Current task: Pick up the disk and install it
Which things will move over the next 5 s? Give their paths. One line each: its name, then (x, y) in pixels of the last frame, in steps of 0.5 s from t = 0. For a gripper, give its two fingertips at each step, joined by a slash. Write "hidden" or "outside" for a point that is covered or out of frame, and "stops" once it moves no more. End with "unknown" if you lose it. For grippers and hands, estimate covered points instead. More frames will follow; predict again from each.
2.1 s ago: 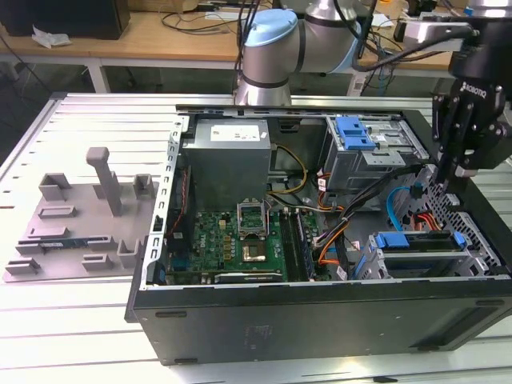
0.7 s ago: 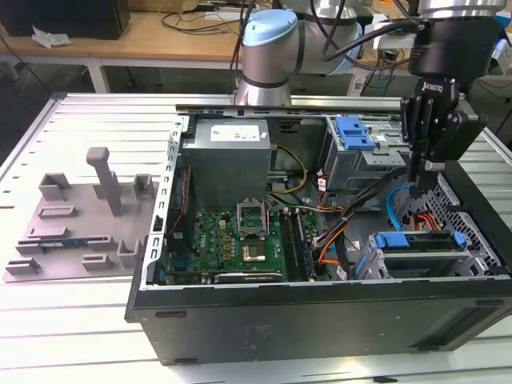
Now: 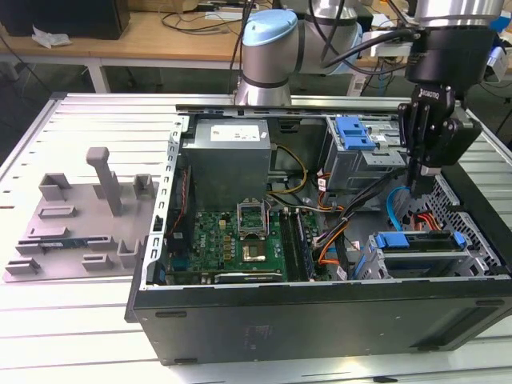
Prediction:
blue SATA cable: (399, 204) (399, 205) (400, 207) (402, 210) (402, 210) (403, 211) stops
gripper: (415, 186)/(422, 192) (415, 189)/(417, 191) (416, 194)/(419, 196) (422, 206)/(425, 208) (423, 209)/(426, 212) (423, 210)/(426, 213) (424, 213)/(427, 216) (426, 215)/(428, 218) (426, 217)/(428, 221) stops

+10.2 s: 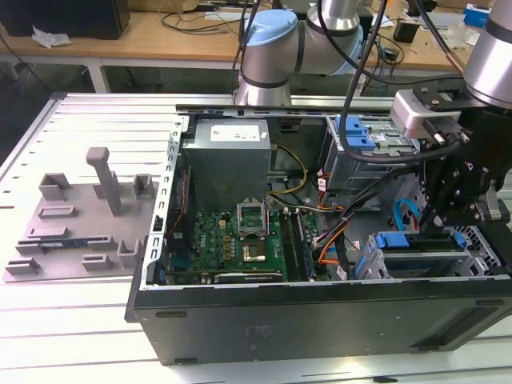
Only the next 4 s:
gripper: (428, 225)/(430, 230) (428, 226)/(430, 231) (426, 228)/(429, 232) (425, 230)/(427, 235) (423, 230)/(427, 237) (425, 227)/(430, 237) (433, 218)/(438, 227) (440, 208)/(446, 217) (448, 204)/(448, 205)

